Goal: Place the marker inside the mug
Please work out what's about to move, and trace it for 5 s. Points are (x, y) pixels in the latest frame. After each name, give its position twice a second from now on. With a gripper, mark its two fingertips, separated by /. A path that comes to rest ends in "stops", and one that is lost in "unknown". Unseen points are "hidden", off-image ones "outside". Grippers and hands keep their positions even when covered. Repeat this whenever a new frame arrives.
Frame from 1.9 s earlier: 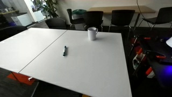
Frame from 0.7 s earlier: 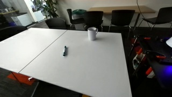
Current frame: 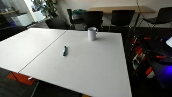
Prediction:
gripper: outside outside (74, 0)/outside (70, 12)/(56, 12) (70, 15)/(56, 16) (71, 18)/(57, 19) (72, 27)/(59, 27) (70, 34)/(59, 34) (69, 39)/(58, 39) (69, 42)/(59, 42) (70, 45)/(60, 45)

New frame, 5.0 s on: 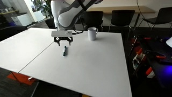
gripper: (70, 45)/(60, 45) (69, 47)/(59, 47) (68, 46)/(58, 46) (69, 47)/(60, 48) (70, 48)/(60, 48) (70, 48)/(61, 49) (71, 48)/(62, 49) (72, 49)/(63, 49) (72, 49)/(64, 50) (70, 50)/(67, 50) (69, 50)/(67, 50)

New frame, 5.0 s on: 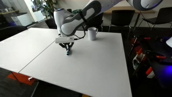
green-capped marker: (68, 50) (65, 48) (63, 47) (61, 45) (59, 42) (61, 36) (68, 30) (76, 25) (83, 21) (85, 20) (88, 19)
gripper: (69, 50)/(67, 50) (66, 48)/(64, 48) (64, 47)/(62, 47) (62, 45)/(60, 45) (61, 42)/(59, 42) (62, 36)/(60, 35) (66, 29)/(64, 29) (77, 25)/(75, 24) (86, 19)/(84, 19) (88, 16)/(86, 15) (89, 13)/(87, 13)

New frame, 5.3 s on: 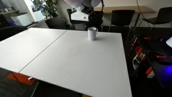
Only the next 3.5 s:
green-capped marker: (89, 18) (89, 19) (90, 22) (91, 25) (92, 28) (92, 30) (92, 31) (92, 32)
gripper: (90, 14)/(88, 14) (90, 14)/(88, 14) (91, 16)/(90, 16) (93, 19)/(91, 19) (93, 21)/(91, 21) (93, 23)/(90, 23) (94, 21)/(87, 21) (96, 15)/(88, 15)

